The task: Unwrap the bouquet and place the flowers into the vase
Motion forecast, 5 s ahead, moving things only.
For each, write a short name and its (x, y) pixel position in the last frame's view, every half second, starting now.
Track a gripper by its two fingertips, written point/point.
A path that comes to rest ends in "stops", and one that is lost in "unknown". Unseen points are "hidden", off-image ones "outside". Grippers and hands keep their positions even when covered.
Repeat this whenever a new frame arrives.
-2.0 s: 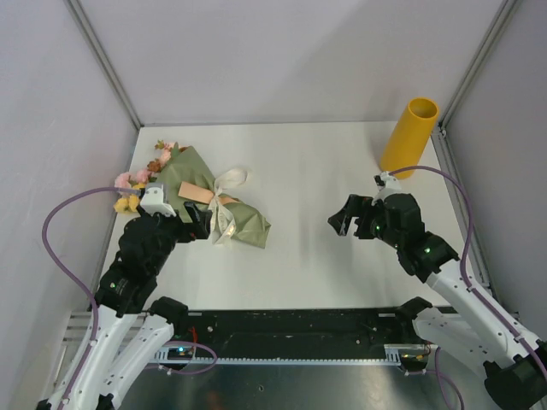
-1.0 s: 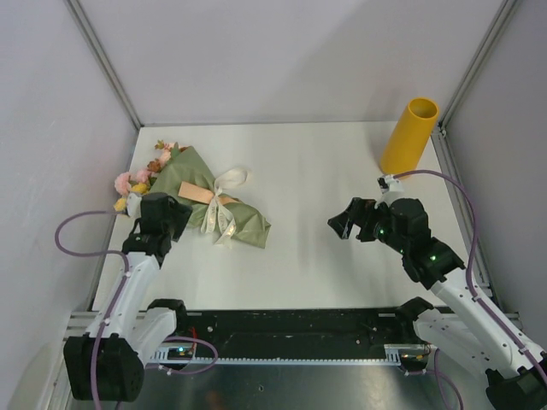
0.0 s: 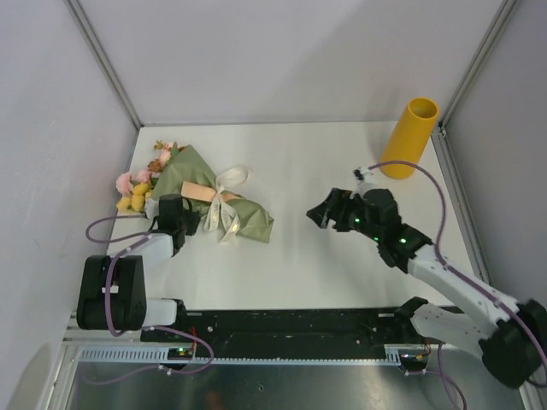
green wrapping paper: (207, 196) (214, 206) (217, 208) (218, 209) (218, 210) (218, 212) (217, 213) stops
pink and yellow flowers: (177, 188) (186, 196) (189, 197) stops
cream ribbon: (226, 201) (232, 209) (235, 211) (237, 213) (239, 215) (243, 218) (250, 216) (259, 208) (270, 192) (277, 182) (276, 188)
robot's left gripper: (199, 215)/(199, 215) (210, 226)/(210, 226) (213, 227)/(213, 227) (215, 228)/(215, 228) (215, 230)/(215, 230) (213, 232)/(213, 232) (212, 232)/(212, 232) stops
robot's right gripper: (308, 213)/(327, 214) (251, 217)/(264, 218) (248, 219)/(260, 220) (246, 230)/(255, 230) (257, 228)/(257, 228) (269, 205)/(269, 205) (297, 179)/(297, 179) (331, 156)/(331, 156) (356, 122)/(356, 122) (378, 73)/(378, 73) (366, 62)/(366, 62)

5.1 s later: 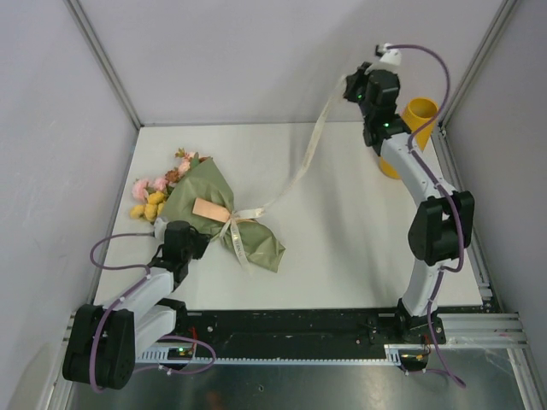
robot's left gripper: (209, 235)/(209, 235) (207, 240)/(213, 231) (198, 225)/(209, 209) (182, 237)/(194, 219) (186, 246)/(200, 227) (193, 246)/(205, 228) (198, 241)/(203, 233) (205, 235)/(205, 235) (204, 236)/(204, 236) (200, 239)/(200, 239) (199, 241)/(199, 241)
robot's right gripper: (348, 79)/(348, 79) (313, 140)/(325, 141) (275, 189)/(290, 188) (239, 224)/(249, 222) (239, 236)/(248, 235) (236, 235)/(244, 234) (234, 238)/(241, 237) (231, 229)/(235, 229) (244, 223)/(244, 223) (258, 208)/(258, 208) (284, 186)/(284, 186)

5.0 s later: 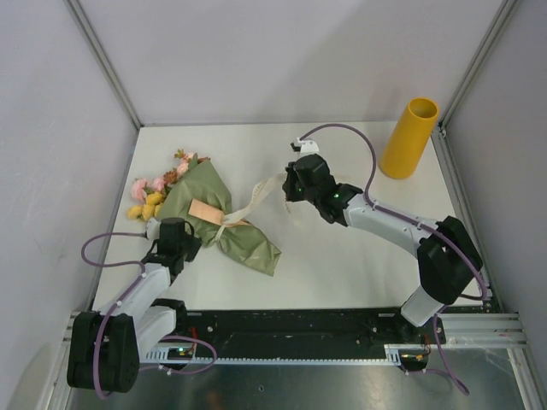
green wrapping paper: (211, 219) (210, 220) (218, 217) stops
robot's left gripper: (199, 241)/(199, 241) (199, 241)/(199, 241) (206, 237)/(206, 237) (202, 239)/(209, 229) (193, 220)/(208, 208) (196, 244)/(211, 231) (194, 246)/(208, 231) (195, 247)/(208, 232) (196, 245)/(209, 228) stops
robot's right gripper: (285, 186)/(285, 186) (315, 164)/(315, 164) (332, 150)/(332, 150) (334, 156)/(343, 158) (273, 187)/(286, 185) (247, 206)/(257, 205) (242, 212)/(252, 214) (247, 211)/(248, 211) (246, 211)/(250, 211) (243, 208)/(249, 209) (240, 214)/(246, 215)

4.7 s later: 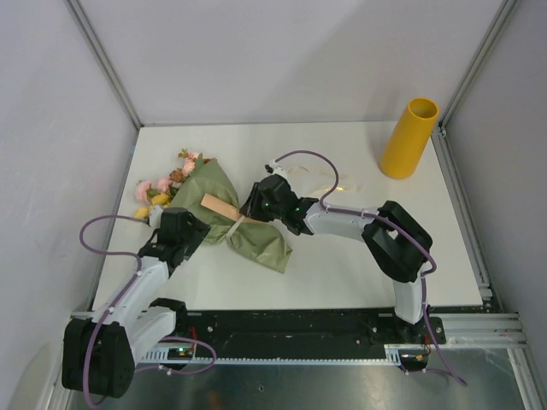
cream ribbon: (281, 196) (281, 196) (281, 196) (281, 196) (282, 194) (282, 195) (280, 198) (280, 200) (280, 203) (281, 204) (294, 198)
robot's left gripper: (195, 243)/(207, 226) (195, 244)/(207, 227) (195, 244)/(207, 227) (200, 236)/(203, 232) (200, 232)/(200, 232) (199, 233)/(199, 233) (198, 234)/(198, 234) (193, 239)/(193, 239) (193, 241)/(193, 241) (192, 239)/(192, 239) (190, 236)/(190, 236)
robot's right gripper: (241, 211)/(247, 212) (241, 217)/(248, 219) (242, 215)/(248, 217) (241, 213)/(241, 213) (242, 211)/(242, 211) (261, 205)/(261, 205) (265, 192)/(265, 192) (273, 203)/(273, 203) (292, 195)/(292, 195) (313, 187)/(313, 187) (347, 164)/(347, 164)

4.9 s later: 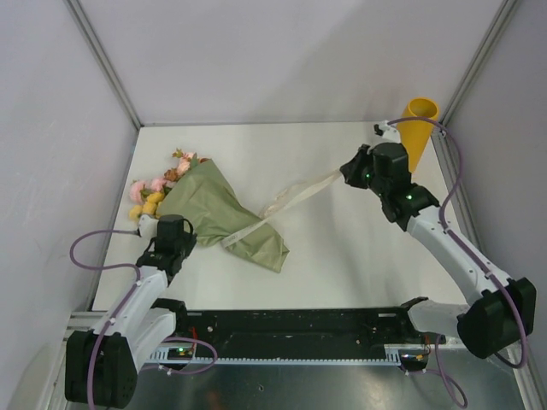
cream ribbon: (289, 198) (324, 195) (328, 204) (326, 210) (325, 214) (326, 214) (326, 214) (337, 187) (347, 164) (349, 168) (349, 169)
robot's right gripper: (342, 168)/(342, 168) (385, 135)/(385, 135) (349, 168)/(349, 168) (320, 208)/(332, 215) (304, 223)/(316, 236) (299, 230)/(308, 243) (312, 230)/(312, 230) (317, 150)/(317, 150) (325, 73)/(325, 73) (330, 163)/(343, 166) (340, 199)/(354, 200)

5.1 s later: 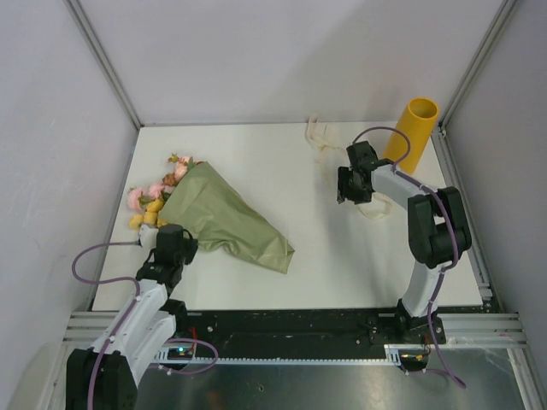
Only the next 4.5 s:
green wrapping paper: (218, 218) (220, 216) (223, 214) (230, 205) (230, 203) (238, 193) (246, 184) (248, 182) (249, 183) (244, 189)
pink and yellow flowers: (187, 207) (188, 205) (190, 204) (191, 201) (191, 198) (199, 189) (207, 180) stops
cream ribbon: (349, 169) (344, 162) (340, 155) stops
robot's left gripper: (195, 240)/(195, 240) (197, 241)/(197, 241) (199, 235)/(199, 235) (204, 222)/(204, 222) (203, 218)/(203, 218) (206, 213)/(206, 213) (219, 197)/(219, 197) (211, 200)/(228, 181) (192, 201)/(214, 184) (170, 213)/(198, 201)
robot's right gripper: (340, 202)/(354, 202) (351, 203)/(353, 203) (349, 160)/(349, 160) (326, 160)/(338, 161) (286, 200)/(298, 198) (287, 205)/(293, 204) (302, 202)/(302, 202) (302, 197)/(302, 197) (294, 207)/(300, 203) (282, 243)/(288, 234)

